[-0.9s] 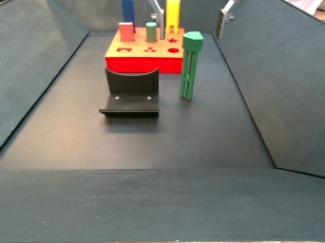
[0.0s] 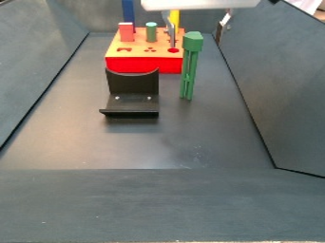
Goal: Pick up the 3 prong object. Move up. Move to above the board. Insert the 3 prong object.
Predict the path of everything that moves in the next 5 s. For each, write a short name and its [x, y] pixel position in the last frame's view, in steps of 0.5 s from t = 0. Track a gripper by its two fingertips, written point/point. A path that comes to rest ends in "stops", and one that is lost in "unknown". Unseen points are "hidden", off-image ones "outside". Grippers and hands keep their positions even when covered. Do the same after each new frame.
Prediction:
green three-prong peg: [190, 63] [190, 63] [194, 62] [195, 57] [196, 49] [203, 22] [209, 6] [211, 2] hidden hidden hidden
gripper: [175, 47]/[214, 45] [175, 55]/[212, 52] [186, 52]/[203, 52] [187, 51]/[204, 50] [187, 37]/[205, 37] [195, 7]/[214, 6] outside outside outside outside outside

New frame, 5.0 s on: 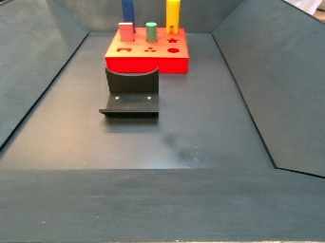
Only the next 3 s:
green three-prong peg: hidden hidden [167, 2] [157, 3] [150, 5] [146, 15] [150, 20]
gripper: outside outside outside outside outside outside [141, 6]/[154, 4]

